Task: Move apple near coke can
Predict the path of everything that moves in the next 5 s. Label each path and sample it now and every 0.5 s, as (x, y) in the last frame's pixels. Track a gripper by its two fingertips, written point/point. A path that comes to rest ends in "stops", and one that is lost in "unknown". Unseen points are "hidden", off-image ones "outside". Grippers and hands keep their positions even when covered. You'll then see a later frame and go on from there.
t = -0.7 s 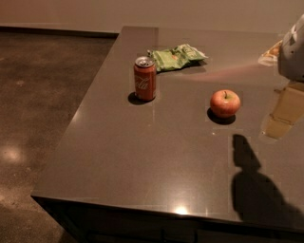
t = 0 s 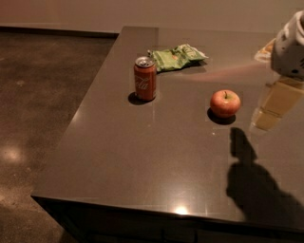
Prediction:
red apple: (225, 103) (225, 103) (225, 103) (225, 104) (224, 105) (223, 106) (218, 101) (208, 95) (194, 90) (182, 87) (177, 89)
robot gripper: (257, 130)/(257, 57) (247, 126)/(251, 63) (237, 122)/(245, 68) (229, 120)/(238, 74) (225, 120)/(233, 83) (220, 120)/(227, 91) (214, 115)/(219, 89) (204, 108)/(210, 83) (189, 103)/(196, 78) (177, 100)/(184, 75) (174, 104)/(181, 75)

